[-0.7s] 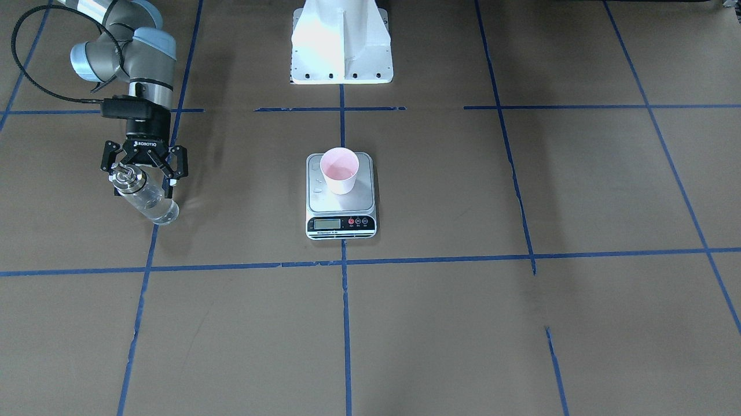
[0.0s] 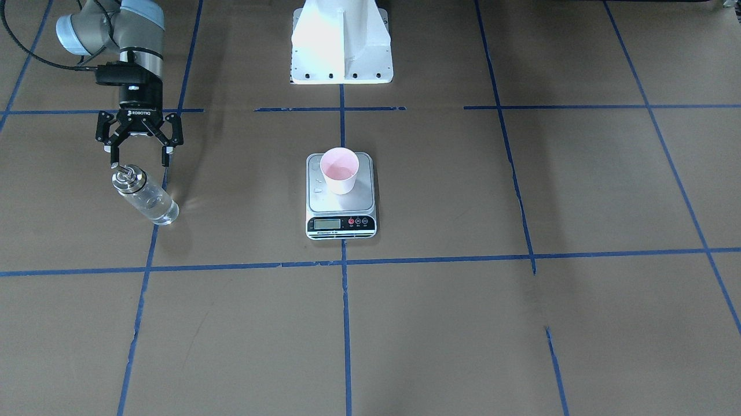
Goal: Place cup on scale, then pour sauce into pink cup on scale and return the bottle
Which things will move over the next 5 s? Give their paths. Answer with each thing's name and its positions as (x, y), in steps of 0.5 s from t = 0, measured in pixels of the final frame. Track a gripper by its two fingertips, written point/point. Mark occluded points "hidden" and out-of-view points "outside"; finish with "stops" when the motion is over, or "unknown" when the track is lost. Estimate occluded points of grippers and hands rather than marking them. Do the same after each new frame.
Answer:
robot's right gripper: (164, 167)/(117, 167) (147, 146)/(96, 146) (136, 140)/(81, 139) (95, 149)/(32, 145) (11, 158)/outside outside outside outside outside outside outside

